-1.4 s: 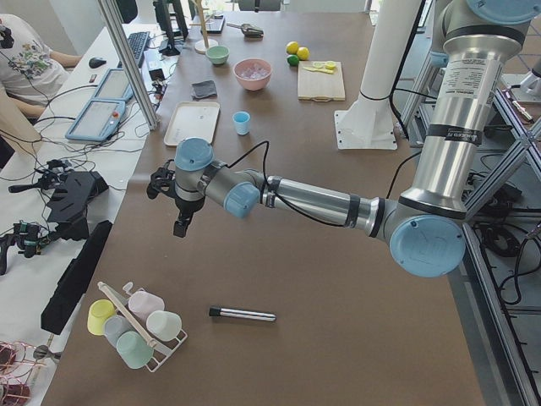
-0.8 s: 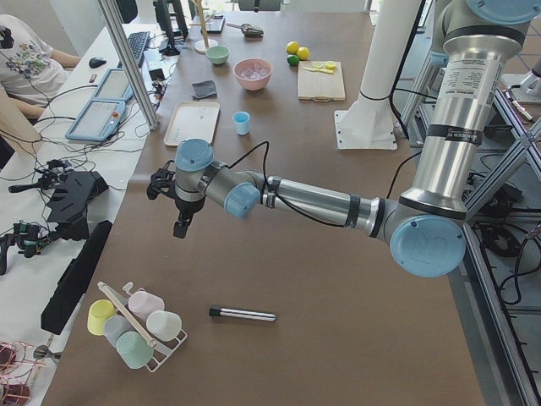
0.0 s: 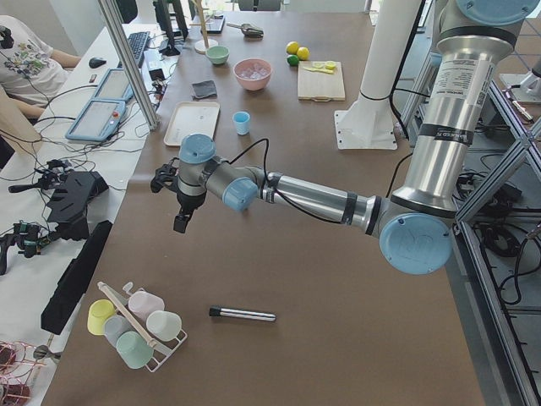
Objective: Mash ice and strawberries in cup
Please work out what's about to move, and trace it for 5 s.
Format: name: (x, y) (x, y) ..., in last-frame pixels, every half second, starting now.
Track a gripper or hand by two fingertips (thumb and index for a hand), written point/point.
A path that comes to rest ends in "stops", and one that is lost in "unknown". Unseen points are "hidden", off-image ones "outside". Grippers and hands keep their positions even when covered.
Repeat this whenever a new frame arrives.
robot's right gripper: (254, 10)/(254, 1) (252, 9)/(252, 1) (238, 16)/(238, 9) (237, 42)/(237, 35) (249, 65)/(245, 57) (255, 73)/(248, 64) (255, 75)/(248, 66) (254, 77)/(247, 69) stops

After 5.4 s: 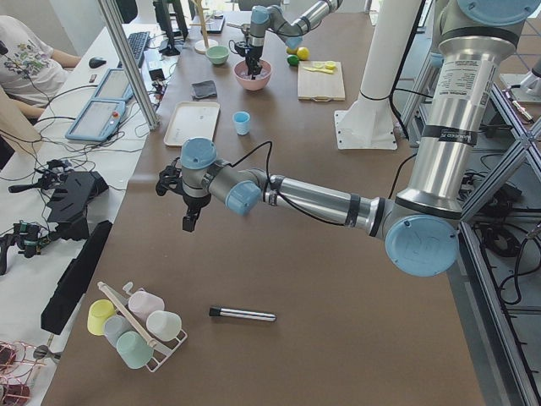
clear ice cube: (253, 77) (251, 72) (249, 67) (250, 71) (251, 83) (247, 93) (244, 103) (242, 110) (242, 113) (243, 116) hidden
person's hand: outside outside outside outside (72, 41)/(77, 45) (47, 33)/(49, 36) (22, 24)/(20, 27) (5, 18)/(1, 20) stops
robot's right gripper: (252, 79)/(249, 75) (251, 77)/(249, 75) (248, 66)/(246, 64) (248, 70)/(247, 67) (250, 88)/(249, 85) (246, 101)/(246, 97) (241, 107)/(241, 104) (239, 111)/(239, 107) (240, 115)/(240, 112) (241, 116)/(241, 113) (242, 120)/(241, 111)

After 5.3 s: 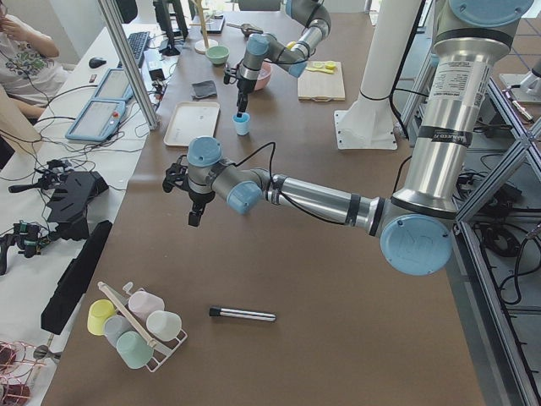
person's hand: (4, 18)/(1, 20) (5, 18)/(2, 21) (6, 18)/(2, 22) (6, 18)/(2, 22) (6, 18)/(2, 21) (6, 18)/(2, 22) (7, 18)/(2, 22) (16, 25)/(11, 28) (24, 31)/(19, 34) outside outside
robot's right gripper: (238, 117)/(238, 107) (229, 99)/(229, 91) (240, 80)/(239, 72) (250, 74)/(247, 66) (260, 73)/(257, 65) (263, 75)/(261, 67) stops

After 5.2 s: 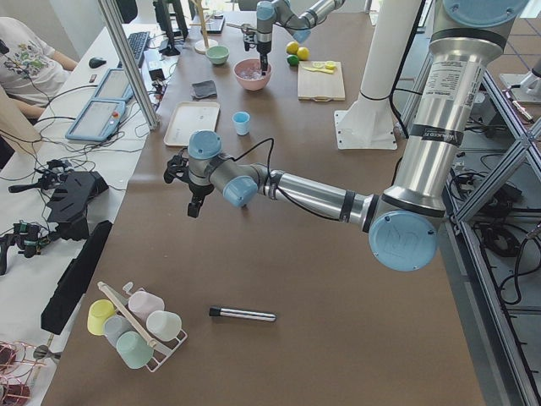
clear ice cube: (264, 74) (264, 74) (263, 73) (260, 72) (257, 70) (252, 76) (244, 99) (241, 111) (244, 114) hidden hidden
robot's right gripper: (263, 74)/(262, 68) (262, 74)/(261, 69) (262, 73)/(261, 70) (262, 72)/(261, 69) (258, 67)/(257, 64) (251, 76)/(252, 72) (242, 100)/(243, 97) (240, 111)/(240, 108) stops

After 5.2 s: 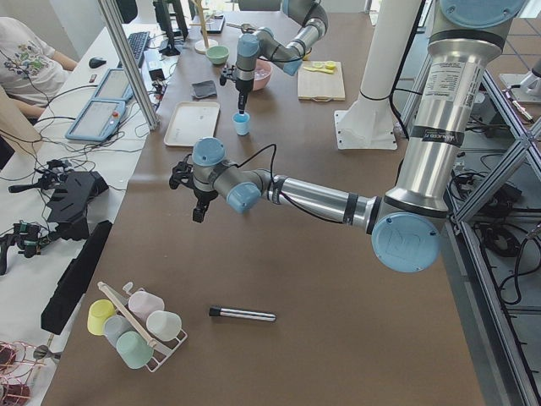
robot's left gripper: (200, 219)/(210, 197) (200, 218)/(210, 196) (199, 216)/(209, 195) (199, 215)/(209, 193) (198, 212)/(208, 190) (195, 207)/(205, 186) stops
robot's right gripper: (240, 112)/(240, 109) (239, 113)/(241, 107) (232, 103)/(234, 96) (235, 77)/(237, 70) (241, 60)/(246, 53) (242, 59)/(250, 50) (246, 65)/(255, 55) (250, 71)/(259, 61) (255, 76)/(264, 66) (253, 73)/(261, 63) (248, 73)/(257, 63)

